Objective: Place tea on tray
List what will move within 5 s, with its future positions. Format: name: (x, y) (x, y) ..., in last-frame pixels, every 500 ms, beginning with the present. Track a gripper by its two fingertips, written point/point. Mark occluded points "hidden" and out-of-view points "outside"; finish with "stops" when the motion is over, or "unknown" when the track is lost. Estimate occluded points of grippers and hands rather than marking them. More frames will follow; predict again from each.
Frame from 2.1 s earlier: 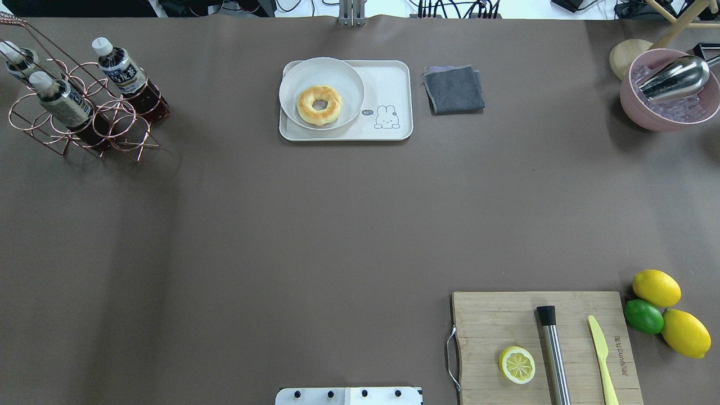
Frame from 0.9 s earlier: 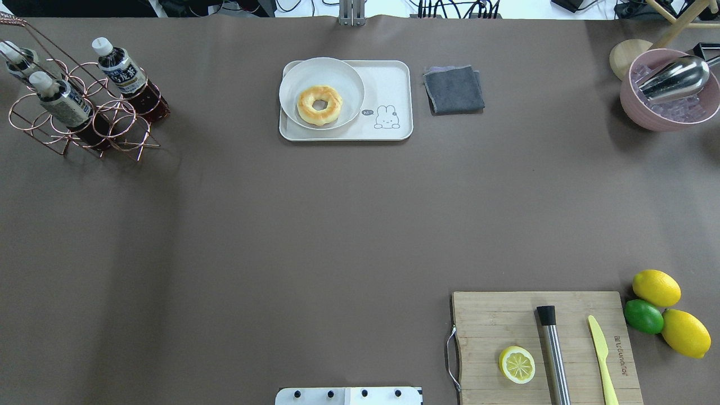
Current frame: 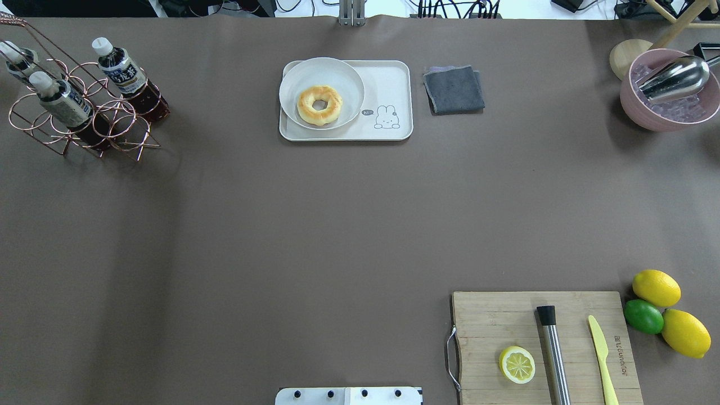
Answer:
robot's left gripper: outside outside outside outside outside outside outside (13, 139)/(58, 140) (13, 113)/(59, 117) (11, 94)/(58, 100) (25, 83)/(69, 91)

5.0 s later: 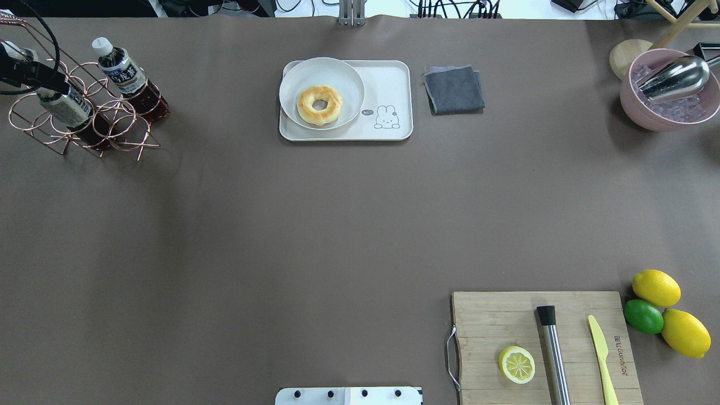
tea bottle with white cap: (74, 114) (74, 114) (69, 108) (61, 98) (47, 86) (37, 78) (83, 104) (153, 144) (233, 175) (310, 198) (338, 215)
robot's left gripper: (26, 83)/(69, 90) (41, 83)/(63, 87) (36, 77)/(52, 80) (26, 65)/(42, 68) (6, 47)/(24, 49) outside outside/(20, 61) (105, 111)/(127, 110) (209, 137)/(231, 137) (294, 167)/(315, 166) (330, 189)/(350, 188)

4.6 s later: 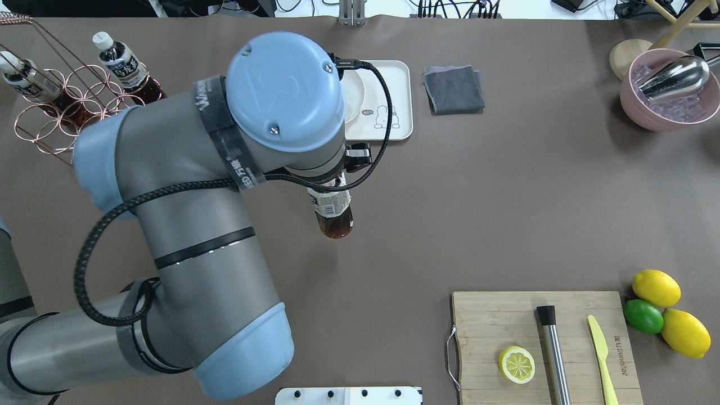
tea bottle with white cap: (331, 204) (341, 219) (344, 223) stops
robot's left gripper: (312, 173)/(333, 171) (330, 194)/(350, 193) (329, 201)/(347, 199) (314, 203)/(362, 200) (291, 186)/(347, 187) (200, 142)/(253, 157) (165, 114)/(213, 127) (136, 108)/(183, 118) (43, 126)/(88, 128) outside outside
robot's right gripper: outside outside outside outside outside outside outside outside outside outside (697, 146)/outside

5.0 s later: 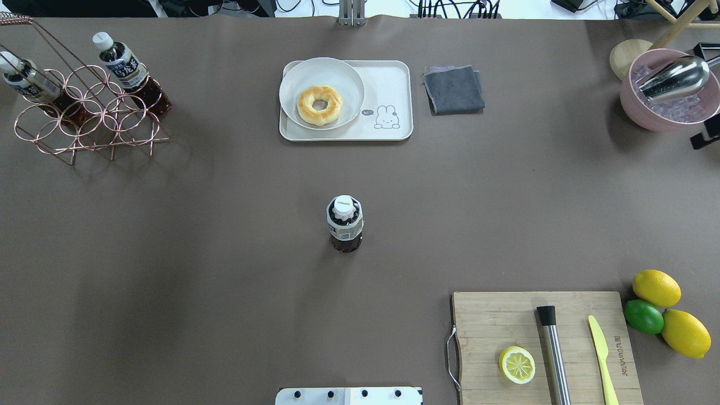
tea bottle with white cap: (345, 225) (345, 225) (345, 225) (345, 225) (345, 225) (345, 225) (345, 225) (345, 225) (344, 226) (349, 198) (361, 139)
robot's right gripper: (688, 146)/outside (554, 154)/(601, 157) (431, 181)/(483, 188) (358, 206)/(415, 214) (327, 214)/(383, 220) (313, 208)/(367, 212) (316, 206)/(366, 209) (322, 204)/(366, 206) (332, 204)/(351, 205) (330, 189)/(349, 190) (350, 95)/(369, 96)

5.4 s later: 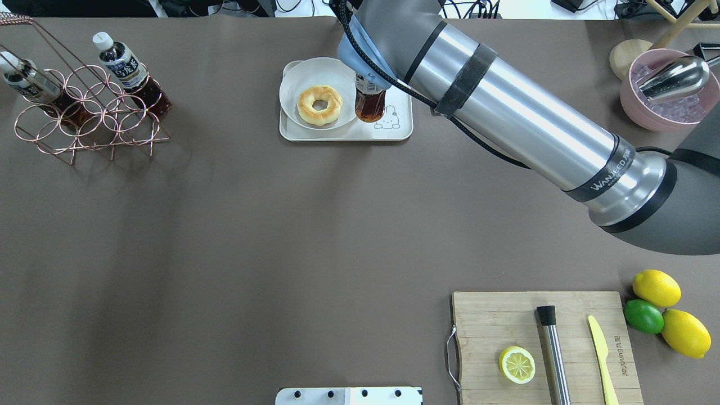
tea bottle with white cap: (371, 83) (383, 69) (389, 66) (393, 67) stops
robot's right gripper: (360, 44)/(377, 45) (372, 34)/(388, 35) (380, 32)/(396, 32) (385, 36)/(400, 36) (386, 41)/(401, 41) (370, 35)/(409, 36) (387, 38)/(435, 39) (510, 100)/(565, 96) (672, 164)/outside outside outside

